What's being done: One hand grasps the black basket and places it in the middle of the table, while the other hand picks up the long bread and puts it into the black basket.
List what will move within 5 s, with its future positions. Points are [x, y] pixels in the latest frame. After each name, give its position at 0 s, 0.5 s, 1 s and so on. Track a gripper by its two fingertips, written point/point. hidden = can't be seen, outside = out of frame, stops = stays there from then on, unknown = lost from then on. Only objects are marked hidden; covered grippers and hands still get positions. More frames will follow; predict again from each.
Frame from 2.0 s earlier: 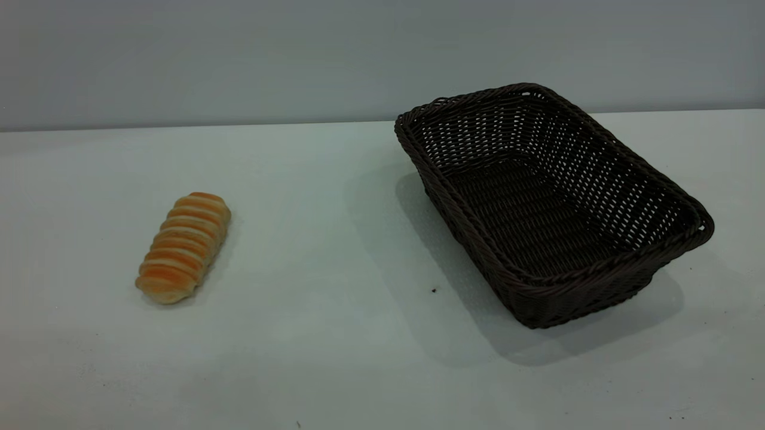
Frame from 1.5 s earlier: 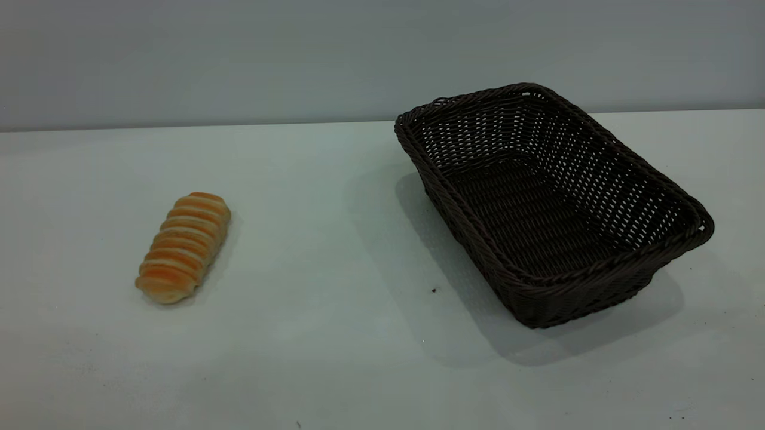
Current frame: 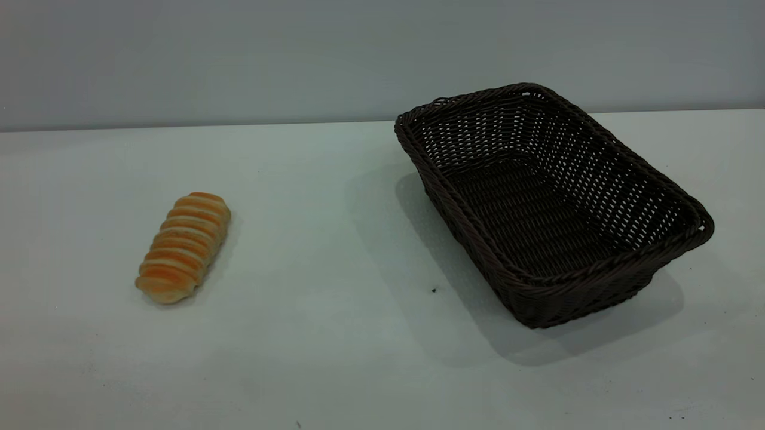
black wicker basket: [549, 204] [549, 204] [549, 204] [549, 204] [549, 204] [546, 205] [526, 212] [463, 233] [388, 262] [377, 268] [377, 270]
robot's right gripper: outside outside [707, 142]/outside [631, 208]/[684, 239] [634, 207]/[685, 246] [629, 248]/[671, 290] [644, 249]/[655, 259] [614, 213]/[625, 216] [502, 231]/[512, 233] [527, 193]/[560, 203] [657, 87]/[698, 88]

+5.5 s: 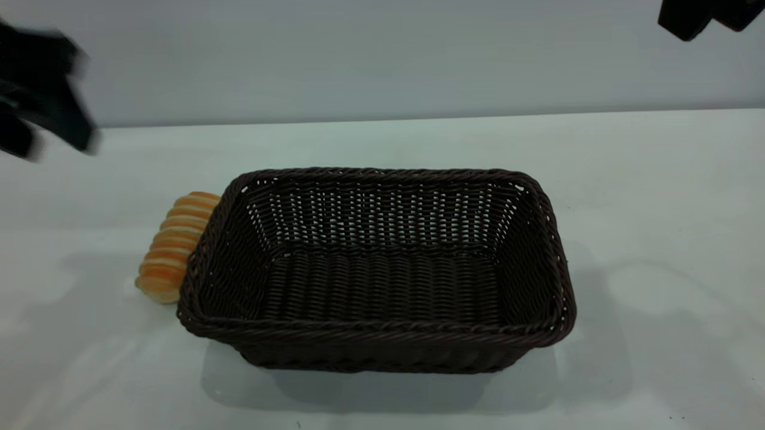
long ridged bread: [184, 247] [183, 246] [174, 196] [221, 130] [371, 219] [427, 302] stops
robot's left gripper: [54, 160]/[109, 155] [177, 236]/[218, 233] [180, 219]/[184, 218] [226, 78]/[229, 78] [342, 180]/[356, 184] outside outside outside outside outside outside
robot's right gripper: [680, 30]/[727, 22] [708, 40]/[757, 30] [707, 38]/[757, 28] [711, 38]/[762, 28] [711, 38]/[762, 27] [759, 6]/outside outside outside outside outside outside

